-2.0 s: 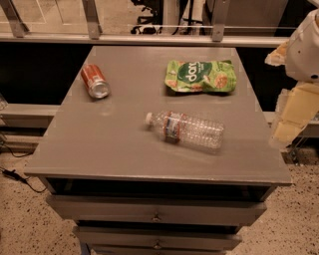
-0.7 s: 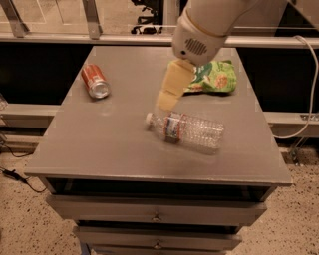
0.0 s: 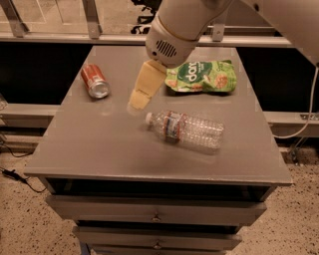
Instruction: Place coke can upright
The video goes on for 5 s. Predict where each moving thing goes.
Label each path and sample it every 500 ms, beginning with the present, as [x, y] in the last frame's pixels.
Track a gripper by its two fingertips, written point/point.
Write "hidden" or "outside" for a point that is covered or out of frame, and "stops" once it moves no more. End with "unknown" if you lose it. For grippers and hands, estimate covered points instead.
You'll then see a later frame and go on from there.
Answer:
robot gripper: [133, 111]/[158, 56] [123, 108]/[151, 55] [100, 98]/[136, 54] [82, 91]/[122, 53] [72, 86]/[115, 54] [68, 87]/[118, 57] [66, 85]/[116, 56] [66, 86]/[112, 57] [67, 87]/[109, 58] [68, 88]/[103, 60] [70, 89]/[92, 63]

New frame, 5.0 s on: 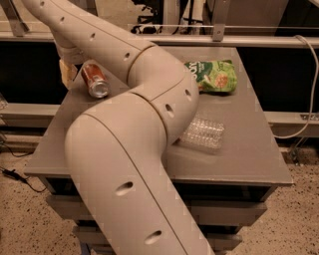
red coke can: [95, 81] [93, 81] [91, 77] [92, 66] [94, 58] [105, 49] [119, 46] [122, 51] [126, 56] [140, 59] [154, 60]
robot gripper: [70, 89]/[92, 63] [76, 82]/[90, 64] [74, 78]/[90, 60] [72, 66]/[90, 49] [69, 54]/[87, 38] [78, 40]/[92, 28] [91, 35]/[103, 23] [95, 38]/[107, 27] [100, 42]/[111, 30] [116, 45]/[128, 30] [135, 46]/[146, 30]

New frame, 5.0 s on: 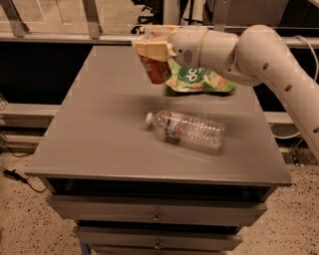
red coke can: [154, 60] [167, 63] [177, 69] [183, 76] [184, 81] [187, 88] [191, 94] [198, 97] [202, 99] stops
robot gripper: [135, 46]/[146, 30] [151, 51]/[163, 32] [163, 59]/[173, 39] [170, 66]/[179, 46] [171, 71]/[180, 50] [175, 78]/[183, 59] [180, 84]/[189, 65] [188, 87]/[196, 68] [194, 89]/[202, 71] [200, 103]/[215, 71] [219, 111]/[233, 69]

